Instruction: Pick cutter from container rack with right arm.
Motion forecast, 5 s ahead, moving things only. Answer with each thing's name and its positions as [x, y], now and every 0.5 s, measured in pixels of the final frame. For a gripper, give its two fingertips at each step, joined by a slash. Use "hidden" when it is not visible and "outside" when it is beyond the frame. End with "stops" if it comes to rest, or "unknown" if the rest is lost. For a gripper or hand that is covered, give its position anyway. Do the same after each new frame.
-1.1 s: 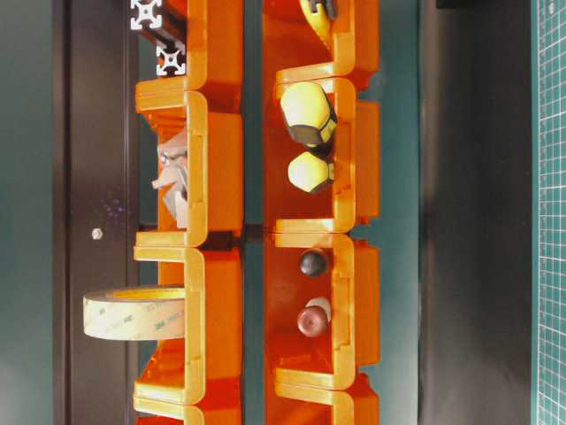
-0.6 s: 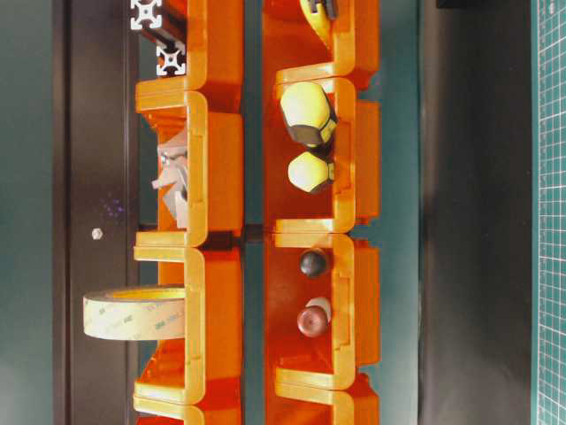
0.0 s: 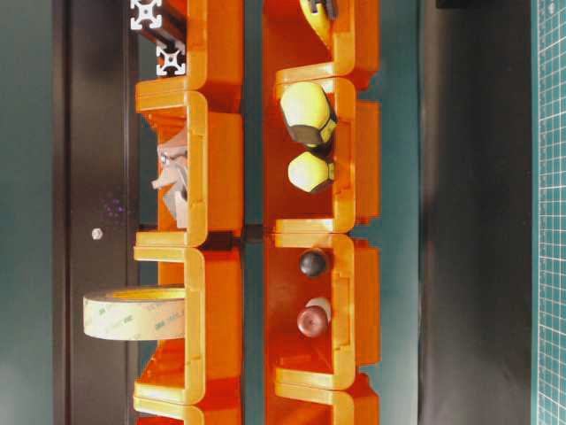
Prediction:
yellow utility cutter: [319, 16] [319, 16] [319, 16] [319, 16] [319, 16] [315, 15] [306, 11] [297, 8] [252, 19] [186, 37] [251, 114]
black robot gripper: outside outside outside outside outside outside outside outside outside [60, 5]/[81, 5] [170, 83]/[198, 85]

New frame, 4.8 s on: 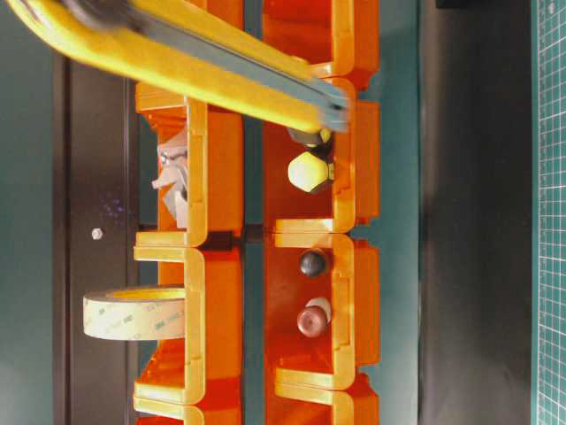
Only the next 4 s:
yellow utility cutter: [181, 60] [342, 183] [502, 306] [530, 276] [556, 244] hidden hidden hidden hidden
black robot gripper: [87, 19]/[111, 19] [276, 165]/[309, 168] [466, 311]/[508, 317] [512, 293]/[536, 295] [556, 272]/[561, 270] [564, 228]/[564, 202] [563, 210]/[564, 172] [493, 164]/[541, 130] [376, 97]/[427, 60]

